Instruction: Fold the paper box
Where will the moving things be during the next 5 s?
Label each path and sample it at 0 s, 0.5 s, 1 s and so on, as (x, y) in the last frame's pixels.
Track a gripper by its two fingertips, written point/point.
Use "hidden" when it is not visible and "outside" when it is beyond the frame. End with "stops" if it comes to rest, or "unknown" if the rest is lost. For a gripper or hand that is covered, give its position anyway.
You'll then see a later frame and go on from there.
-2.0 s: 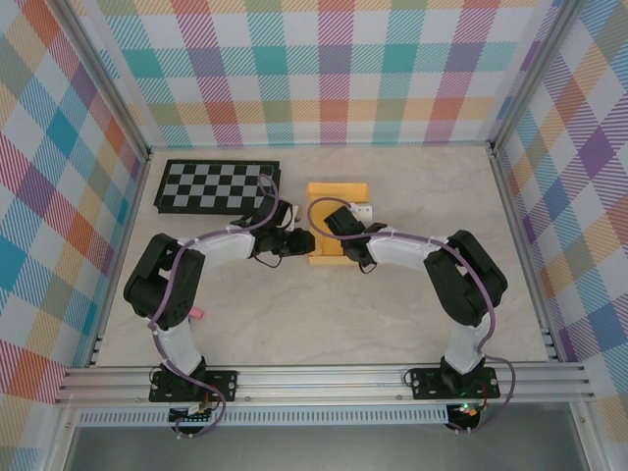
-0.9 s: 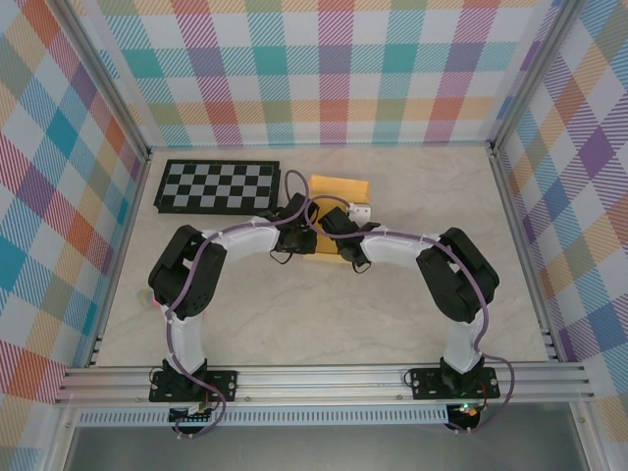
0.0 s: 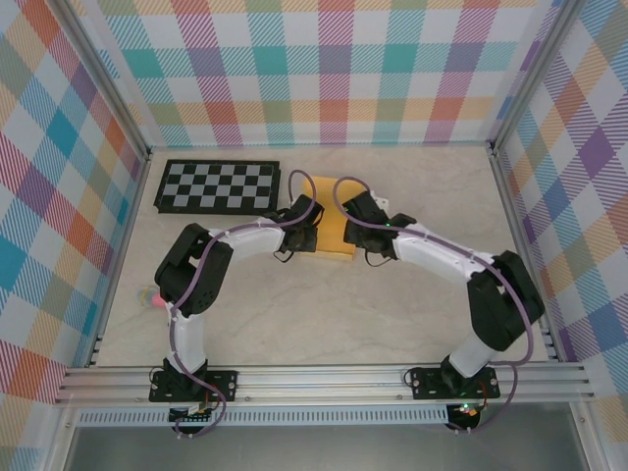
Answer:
yellow paper box: (329, 220) (329, 220) (315, 218) (313, 217) (310, 215) (315, 217) (333, 223) (353, 230) stops
robot's left gripper: (303, 240)/(304, 241) (301, 240)/(302, 240) (290, 242)/(291, 242) (288, 242)/(289, 242) (287, 241)/(289, 241) (289, 241)/(290, 241) (303, 238)/(304, 239) (323, 239)/(325, 240) (323, 232)/(335, 238) (273, 213)/(287, 210) (217, 218)/(232, 209)
robot's right gripper: (353, 231)/(371, 235) (366, 243)/(379, 250) (342, 227)/(351, 227) (338, 228)/(339, 228) (337, 228)/(337, 228) (351, 225)/(355, 225) (383, 221)/(389, 223) (391, 228)/(399, 230) (406, 230)/(414, 232) (353, 229)/(368, 232) (315, 227)/(329, 233)

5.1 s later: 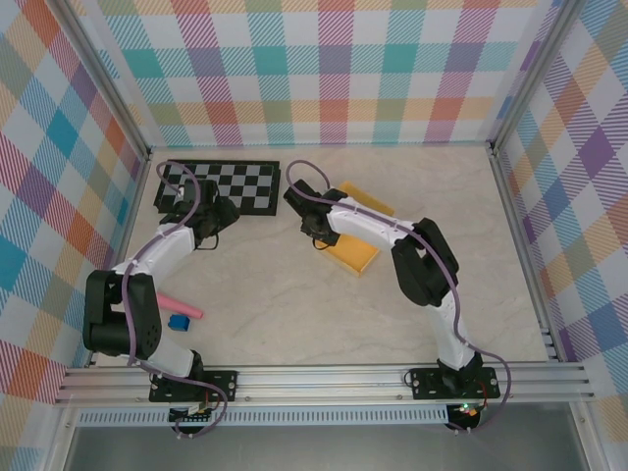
yellow paper box: (355, 230) (355, 230) (356, 224) (355, 219) (354, 215) (356, 208) (352, 209) stops
robot's left gripper: (216, 221)/(231, 212) (215, 228)/(230, 219) (215, 228)/(230, 219) (216, 229)/(230, 219) (216, 229)/(231, 219) (217, 230)/(231, 220) (217, 230)/(231, 220) (217, 230)/(231, 220) (223, 230)/(237, 220) (262, 206)/(276, 198) (299, 192)/(311, 188)
robot's right gripper: (315, 228)/(329, 234) (321, 225)/(332, 231) (324, 232)/(330, 234) (322, 223)/(332, 225) (323, 219)/(331, 220) (325, 218)/(329, 219) (322, 222)/(324, 222) (317, 223)/(324, 224) (313, 222)/(324, 223) (320, 235)/(335, 228) (383, 230)/(400, 228)

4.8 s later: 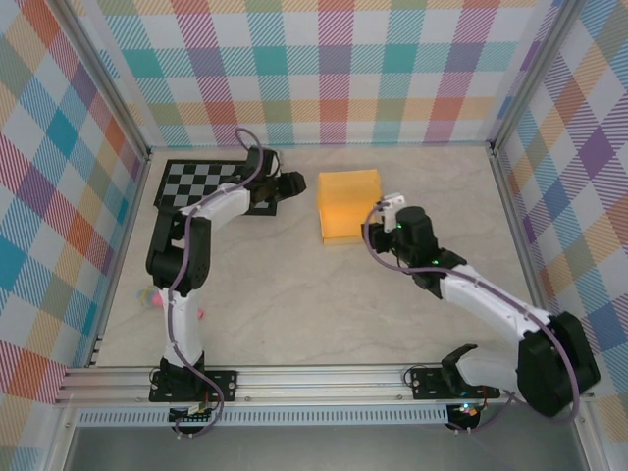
yellow paper box: (349, 208) (349, 208) (349, 208) (349, 208) (347, 208) (344, 211) (344, 213) (343, 214) (343, 214) (341, 215) (339, 217)
robot's left gripper: (289, 190)/(303, 185) (298, 186)/(311, 181) (285, 195)/(298, 191) (301, 191)/(314, 190) (303, 196)/(315, 194) (305, 201)/(317, 199) (303, 206)/(315, 205) stops
robot's right gripper: (363, 225)/(379, 220) (408, 195)/(425, 200) (413, 186)/(419, 194) (392, 186)/(396, 189) (375, 197)/(378, 200) (369, 207)/(373, 210) (374, 204)/(380, 209) (390, 193)/(397, 201) (374, 186)/(380, 201) (367, 196)/(372, 207) (362, 203)/(368, 214)

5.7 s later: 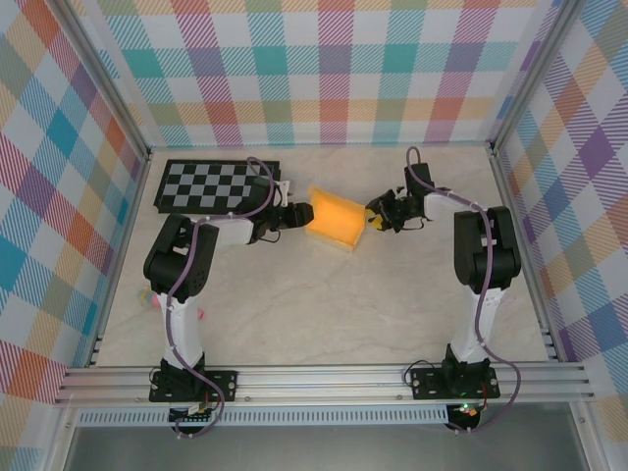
robot's left gripper: (302, 215)/(314, 213) (303, 215)/(313, 214) (293, 218)/(305, 216) (271, 164)/(283, 157) (289, 191)/(299, 180) (304, 192)/(313, 180) (313, 201)/(322, 190) (313, 212)/(319, 203) (309, 209)/(317, 197) (267, 212)/(280, 200) (274, 219)/(289, 207)
robot's right gripper: (365, 213)/(369, 221) (363, 207)/(370, 219) (370, 202)/(378, 218) (368, 194)/(375, 217) (359, 194)/(363, 217) (358, 193)/(363, 216) (358, 196)/(362, 219) (355, 205)/(358, 223) (357, 210)/(362, 227) (386, 195)/(397, 211) (381, 209)/(398, 208)

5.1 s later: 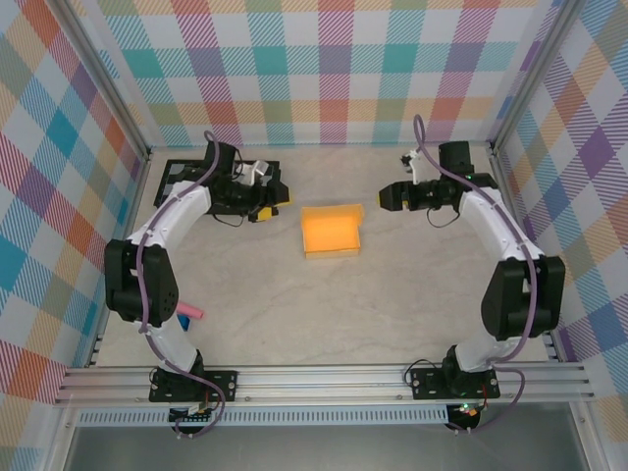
yellow paper box: (332, 232) (332, 232) (332, 232) (333, 232) (334, 234) (333, 239) (331, 240) (329, 242) stops
robot's left gripper: (279, 213)/(293, 203) (294, 211)/(310, 204) (298, 210)/(312, 197) (304, 218)/(315, 201) (307, 224)/(317, 212) (299, 243)/(310, 236) (293, 242)/(307, 236) (292, 242)/(307, 238) (297, 251)/(307, 250) stops
robot's right gripper: (376, 201)/(390, 199) (357, 210)/(369, 205) (371, 187)/(381, 204) (349, 201)/(356, 220) (352, 212)/(359, 225) (355, 235)/(363, 244) (365, 232)/(379, 238) (354, 237)/(366, 240) (353, 250)/(364, 251) (338, 273)/(340, 252) (327, 262)/(325, 249)

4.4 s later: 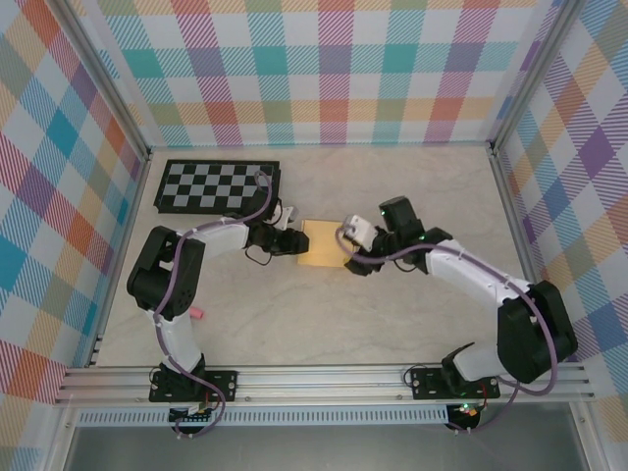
yellow paper box: (327, 243) (327, 243) (324, 239) (323, 240) (326, 245) (329, 246) (330, 249) (334, 252) (341, 251) (340, 246) (334, 239)
robot's left gripper: (297, 250)/(307, 249) (298, 250)/(308, 249) (297, 251)/(308, 249) (273, 212)/(284, 209) (278, 223)/(290, 219) (315, 213)/(328, 213) (316, 236)/(328, 237) (319, 239)/(329, 238) (322, 240)/(329, 237) (320, 238)/(325, 234) (318, 233)/(323, 229)
robot's right gripper: (346, 261)/(354, 244) (328, 270)/(326, 252) (325, 253)/(324, 247) (326, 248)/(325, 245) (332, 262)/(331, 257) (337, 262)/(339, 244) (362, 256)/(377, 271) (352, 250)/(361, 272) (352, 241)/(360, 265) (345, 232)/(352, 254) (342, 223)/(346, 247)

